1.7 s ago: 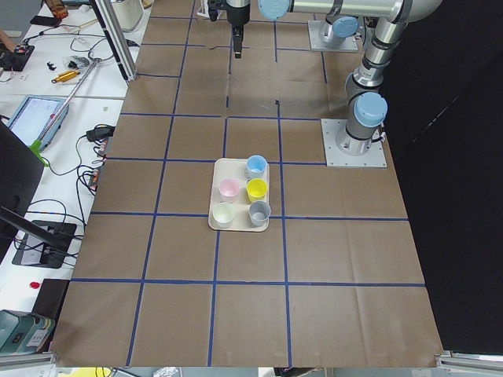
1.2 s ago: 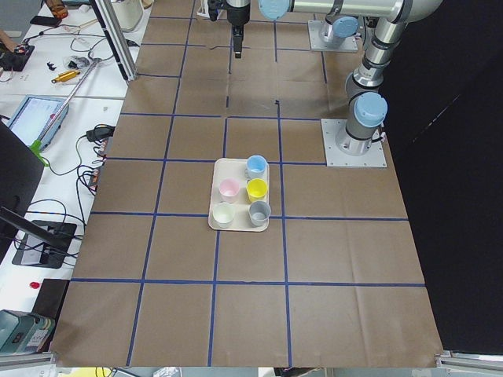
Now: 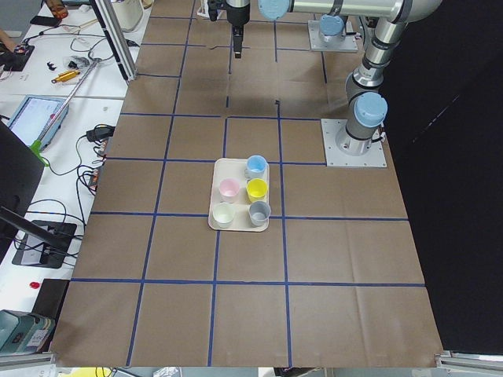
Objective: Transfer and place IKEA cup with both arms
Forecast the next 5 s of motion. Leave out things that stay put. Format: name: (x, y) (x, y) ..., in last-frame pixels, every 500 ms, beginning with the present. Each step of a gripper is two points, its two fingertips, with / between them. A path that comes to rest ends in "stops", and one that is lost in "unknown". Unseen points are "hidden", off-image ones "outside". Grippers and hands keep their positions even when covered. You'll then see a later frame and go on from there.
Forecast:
robot's left gripper: (238, 59)/(239, 43) (238, 59)/(239, 43) (238, 59)/(239, 43) (238, 59)/(239, 43) (238, 59)/(239, 43) (238, 59)/(239, 43) (238, 59)/(239, 43) (238, 58)/(239, 43) (237, 59)/(238, 43) (236, 58)/(235, 38) (238, 54)/(236, 30)
robot's right gripper: outside outside outside outside (220, 1)/outside (217, 0)/outside outside outside outside outside outside

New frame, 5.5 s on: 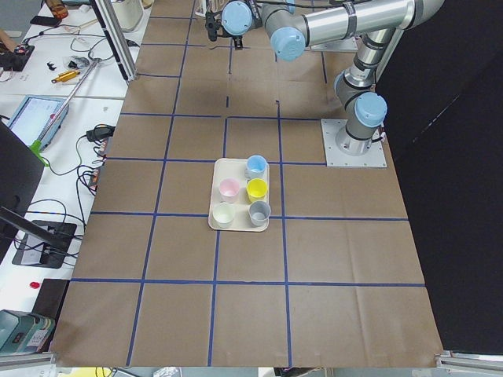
light blue cup: hidden hidden hidden hidden hidden hidden hidden hidden (239, 56) (233, 105) (228, 145)
robot's left gripper: (238, 41)/(235, 15) (236, 31)/(232, 4) (231, 14)/outside (234, 9)/outside (238, 5)/outside outside outside (240, 5)/(240, 4) (241, 49)/(241, 48) (234, 99)/(234, 98) (230, 141)/(230, 140)
robot's right gripper: outside outside/(233, 6) outside/(233, 9) outside/(233, 9) outside/(233, 9) outside/(233, 9) outside/(233, 9) outside outside outside outside

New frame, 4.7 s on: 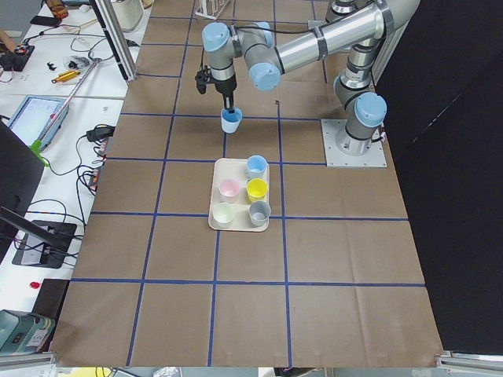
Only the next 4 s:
light blue cup: (231, 120) (227, 156) (227, 160) (228, 163) stops
robot's left gripper: (232, 114)/(232, 113) (229, 150)/(229, 149) (231, 160)/(231, 160) (231, 161)/(231, 160) (230, 161)/(230, 157) (227, 151)/(228, 135) (229, 98)/(233, 82) (238, 61)/(244, 46) (246, 59)/(251, 44)

